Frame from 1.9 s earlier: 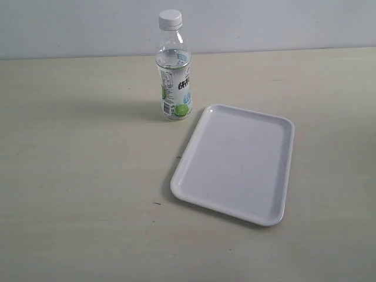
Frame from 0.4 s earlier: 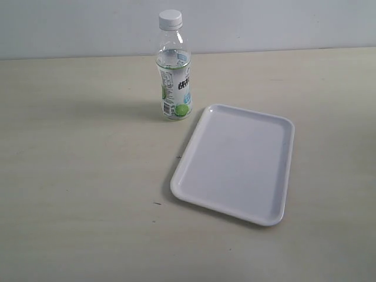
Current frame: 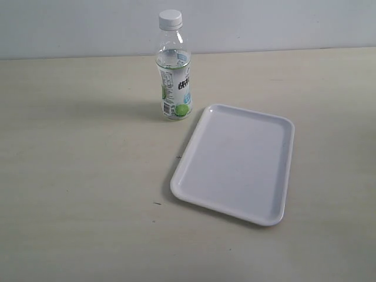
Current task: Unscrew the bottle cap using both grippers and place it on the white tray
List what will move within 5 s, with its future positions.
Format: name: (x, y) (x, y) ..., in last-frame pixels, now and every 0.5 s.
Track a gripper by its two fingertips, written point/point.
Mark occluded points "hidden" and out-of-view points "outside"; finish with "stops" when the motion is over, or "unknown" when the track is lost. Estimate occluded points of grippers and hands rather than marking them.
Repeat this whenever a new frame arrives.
robot's left gripper: outside outside (22, 48)/(23, 48) (101, 99)/(101, 99) (139, 84)/(154, 104) (131, 77)/(149, 93) (145, 71)/(169, 93) (140, 76)/(165, 96) (146, 82)/(173, 106) (151, 80)/(178, 104) (156, 79)/(183, 100)

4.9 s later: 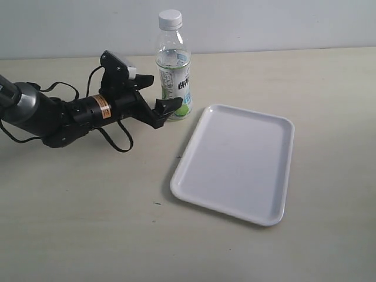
robot's left gripper: (155, 80)/(181, 102) (166, 76)/(192, 98) (168, 80)/(194, 101) (174, 80)/(200, 100) (176, 83)/(202, 103) (180, 85)/(198, 100) stops

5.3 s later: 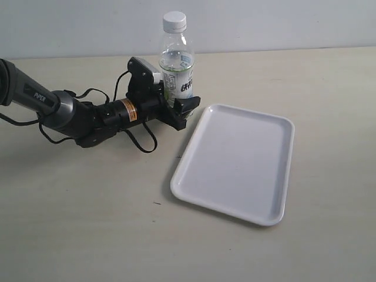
robot's right gripper: outside (354, 43)/(355, 43) (299, 30)/(299, 30) (234, 7)/(254, 3) outside (191, 13)/(220, 4) (166, 9)/outside (164, 21)/(195, 12) (166, 23)/(192, 15) (169, 23)/(189, 17) (170, 26)/(186, 14)

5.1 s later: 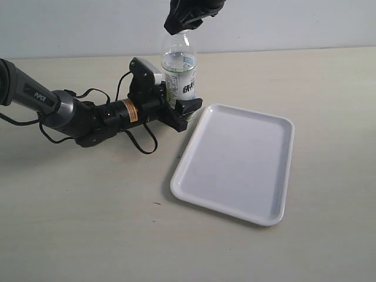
white bottle cap: (179, 22) (177, 22) (176, 22) (179, 23) (183, 25) (187, 26) (187, 26) (188, 26) (188, 26) (187, 24) (187, 22)
robot's right gripper: (170, 27)/(185, 13) (172, 31)/(179, 10) (167, 26)/outside outside (174, 9)/(208, 7) (174, 19)/(207, 14) (168, 28)/(199, 21) (172, 25)/(195, 19) (176, 28)/(194, 17) (180, 33)/(185, 12) (175, 33)/(178, 9)

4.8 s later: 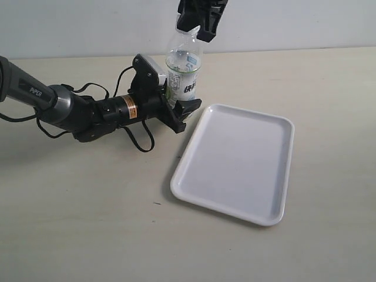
white bottle cap: (188, 21) (185, 23) (188, 26) (190, 28) (191, 28) (190, 29) (186, 28) stops
robot's right gripper: (182, 29)/(184, 12) (156, 20)/(167, 0) (176, 10)/(209, 3) (174, 34)/(204, 29) (178, 31)/(202, 27) (180, 34)/(200, 26) (183, 41)/(190, 21) (185, 40)/(187, 18) (186, 41)/(188, 15) (184, 45)/(188, 13) (173, 16)/outside

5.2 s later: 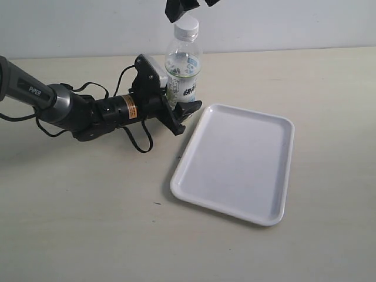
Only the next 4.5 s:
white bottle cap: (186, 26) (186, 26) (185, 25) (184, 22) (183, 11) hidden hidden hidden hidden hidden
robot's right gripper: (171, 14)/(207, 0) (167, 25)/(200, 19) (174, 28)/(195, 23) (178, 30)/(189, 13) (182, 27)/(185, 4) outside (209, 23)/(227, 11) (231, 128)/(247, 118) (224, 159)/(239, 149) (222, 157)/(238, 147)

